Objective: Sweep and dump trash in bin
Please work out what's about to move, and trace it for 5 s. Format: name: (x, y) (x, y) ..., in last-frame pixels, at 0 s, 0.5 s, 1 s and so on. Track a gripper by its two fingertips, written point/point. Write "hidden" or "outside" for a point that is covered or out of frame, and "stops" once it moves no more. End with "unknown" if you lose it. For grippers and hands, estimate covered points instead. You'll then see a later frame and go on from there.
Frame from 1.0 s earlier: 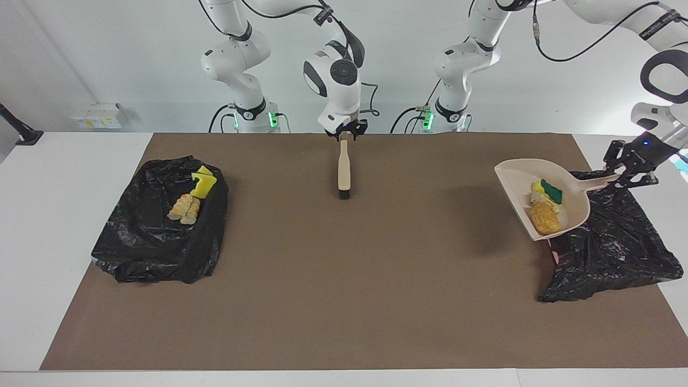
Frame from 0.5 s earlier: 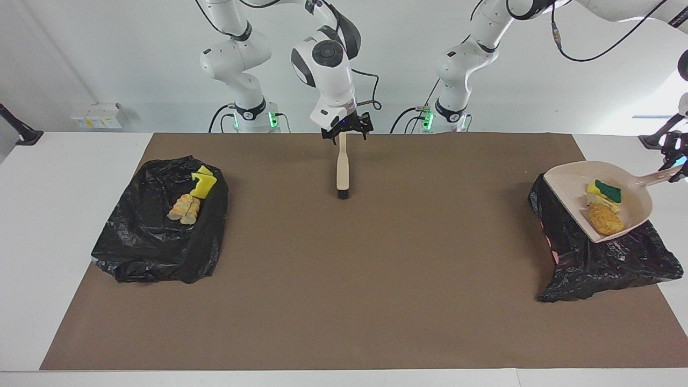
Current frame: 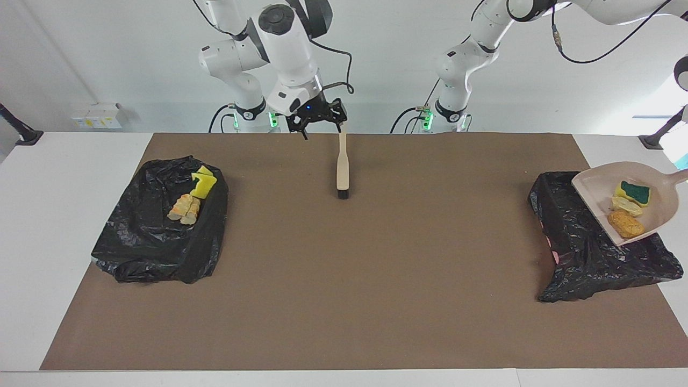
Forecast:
beige dustpan: (629, 200) (642, 206) (653, 195) (659, 185) (655, 185) (646, 188) (582, 204) (496, 219) (439, 225) (407, 232) (359, 253)
green and yellow sponge: (633, 193) (640, 199) (644, 194) (644, 189) (620, 194) (598, 202) stops
golden fried food piece: (626, 224) (619, 234) (612, 234) stops
pale yellow food piece: (627, 205) (609, 217) (610, 222) (616, 223) stops
robot's left gripper: outside outside outside outside outside outside (607, 153)/(618, 160) (545, 165)/(556, 171) (471, 167)/(482, 172) (401, 185)/(412, 187) (351, 204)/(360, 206)
robot's right gripper: (307, 138)/(337, 131) (248, 138)/(281, 131) (212, 139)/(245, 136) (186, 143)/(220, 140) (161, 140)/(197, 139) (137, 145)/(178, 145) (132, 145)/(174, 144) (134, 140)/(175, 139) (135, 137)/(176, 137) stops

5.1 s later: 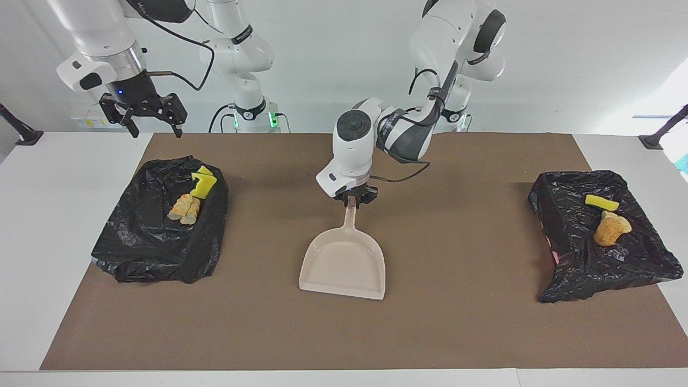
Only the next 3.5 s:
robot's left gripper: (344, 206)/(354, 207) (358, 209)/(389, 210) (418, 222)/(452, 220) (507, 207)/(544, 208) (531, 188)/(568, 188) (535, 156)/(572, 156) (536, 152)/(573, 151) (534, 151)/(572, 150)
robot's right gripper: (138, 135)/(178, 136) (146, 135)/(186, 135) (158, 131)/(198, 130) (148, 131)/(188, 131) (150, 131)/(190, 131) stops

